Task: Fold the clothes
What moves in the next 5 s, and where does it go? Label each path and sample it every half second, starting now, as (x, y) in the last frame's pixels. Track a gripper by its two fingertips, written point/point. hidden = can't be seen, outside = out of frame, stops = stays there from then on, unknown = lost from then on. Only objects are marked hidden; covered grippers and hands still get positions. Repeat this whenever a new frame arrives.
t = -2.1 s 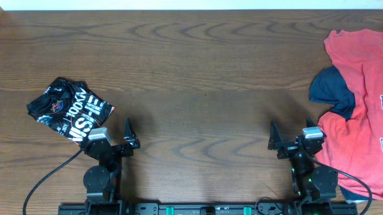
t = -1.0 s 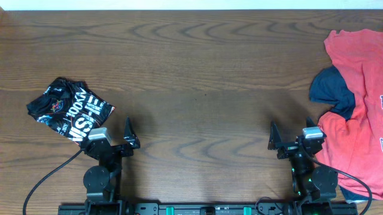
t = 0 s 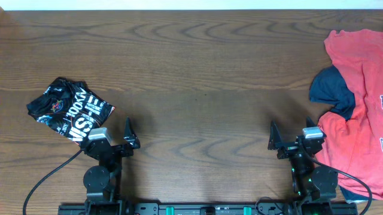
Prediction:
red soccer t-shirt: (358, 113) (358, 113) (358, 113) (358, 113) (358, 111) (357, 109) (347, 95) (329, 87) (297, 97) (286, 100) (288, 99)
robot's left gripper: (97, 125)/(127, 119) (97, 125)/(127, 119) (98, 126)/(128, 120) (97, 132)/(128, 125) (110, 131)/(139, 126) (112, 132)/(140, 126) (112, 131)/(141, 126) (112, 131)/(141, 126) (112, 131)/(141, 126) (124, 131)/(149, 122) (164, 145)/(186, 132)
robot's right gripper: (273, 122)/(305, 118) (272, 122)/(304, 118) (273, 122)/(304, 120) (280, 118)/(313, 120) (282, 118)/(314, 122) (311, 138)/(315, 139) (311, 82)/(311, 82) (219, 103)/(219, 103) (164, 115)/(174, 103) (250, 83)/(283, 80) (288, 90)/(322, 96)

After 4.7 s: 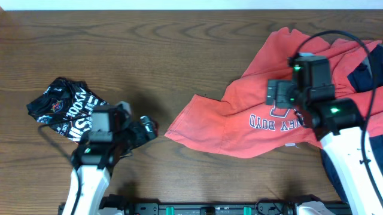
red soccer t-shirt: (286, 100) (288, 99) (290, 98) (239, 90) (202, 84) (195, 84) (192, 89) (189, 91) (189, 91) (187, 94) (181, 99)
robot's left gripper: (136, 136)/(159, 125) (178, 145)/(198, 130) (213, 135)/(213, 135) (130, 81)/(131, 81) (137, 122)/(154, 102) (189, 134)/(205, 124) (165, 139)/(166, 138) (140, 156)/(161, 136) (174, 164)/(193, 148) (177, 158)/(178, 158) (137, 160)/(137, 159)
robot's right gripper: (271, 87)/(305, 89) (287, 91)/(322, 97) (287, 91)/(322, 97) (287, 91)/(322, 97) (287, 91)/(322, 97) (287, 93)/(321, 99) (287, 93)/(321, 99) (287, 93)/(321, 99) (287, 94)/(321, 99) (287, 94)/(321, 100) (274, 100)/(305, 105)

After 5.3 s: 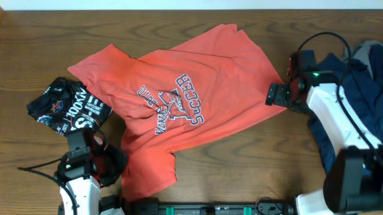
red soccer t-shirt: (176, 100) (176, 100) (176, 100) (181, 104) (189, 109) (190, 110) (190, 110) (190, 110) (197, 107) (208, 103) (209, 102)
robot's left gripper: (125, 161)/(126, 161) (125, 164)/(126, 163) (125, 164)/(125, 163) (124, 164)/(124, 164) (124, 165)/(124, 165) (123, 161)/(123, 161) (123, 161)/(123, 161) (123, 161)/(123, 161) (123, 161)/(123, 160) (120, 154)/(121, 153) (120, 154)/(121, 153)
robot's right gripper: (270, 100)/(298, 107) (268, 99)/(290, 110) (277, 96)/(288, 103) (285, 113)/(291, 116) (295, 135)/(304, 139) (272, 76)/(288, 78) (250, 47)/(271, 46) (248, 51)/(264, 50) (268, 48)/(268, 48) (289, 40)/(299, 43) (286, 73)/(313, 84)

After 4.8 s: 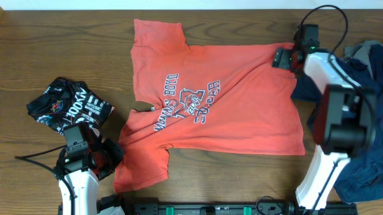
red soccer t-shirt: (209, 102) (209, 102) (209, 102) (208, 103) (208, 106) (209, 106) (211, 107) (211, 107) (211, 107) (210, 94) (210, 89)
robot's left gripper: (120, 154)/(121, 153) (120, 154)/(121, 153) (120, 154)/(121, 153) (121, 157)/(122, 157) (130, 162)/(130, 161) (137, 160)/(138, 160) (139, 154)/(140, 154) (135, 157)/(135, 156) (135, 157)/(135, 156) (129, 137)/(130, 137) (128, 111)/(128, 110)
robot's right gripper: (278, 62)/(302, 69) (282, 100)/(308, 114) (275, 134)/(297, 152) (285, 139)/(295, 150) (290, 147)/(290, 147) (295, 145)/(297, 147) (294, 146)/(299, 150) (299, 152)/(309, 164) (305, 157)/(305, 157) (316, 134)/(316, 134) (317, 124)/(317, 124)

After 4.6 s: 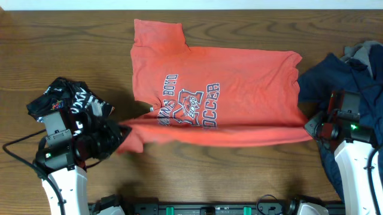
red soccer t-shirt: (209, 91) (210, 88) (210, 86) (208, 80) (200, 67) (200, 45) (205, 82) (205, 97) (197, 77) (205, 45) (203, 28)
robot's left gripper: (129, 128)/(129, 128) (128, 110)/(128, 109) (139, 98)/(139, 97) (150, 94)/(150, 94) (112, 33)/(113, 32) (100, 14)/(100, 14) (125, 108)/(126, 108) (131, 154)/(132, 154) (122, 100)/(122, 99) outside outside
robot's right gripper: (318, 130)/(318, 130) (316, 122)/(316, 122) (310, 107)/(310, 107) (304, 106)/(304, 106) (305, 74)/(305, 74) (332, 34)/(332, 34) (311, 106)/(311, 106) (301, 144)/(301, 144) (311, 80)/(311, 80) outside outside

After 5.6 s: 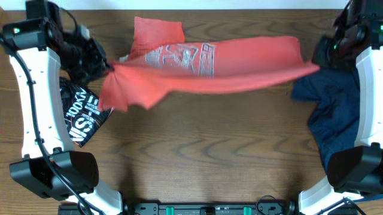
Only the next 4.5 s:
red soccer t-shirt: (197, 63) (209, 88) (206, 100) (204, 100) (203, 91) stops
robot's left gripper: (112, 73)/(112, 72) (129, 126)/(130, 126) (120, 157)/(121, 157) (114, 138)/(115, 138) (121, 117)/(122, 117) (125, 112)/(125, 112) (130, 111)/(133, 108) (124, 122)/(140, 113) (145, 147)/(164, 145) (156, 150)/(159, 150)
robot's right gripper: (319, 64)/(319, 64) (302, 121)/(302, 121) (302, 139)/(302, 139) (302, 132)/(302, 132) (297, 116)/(297, 116) (296, 103)/(296, 103) (292, 107)/(299, 110) (289, 118)/(296, 121) stops

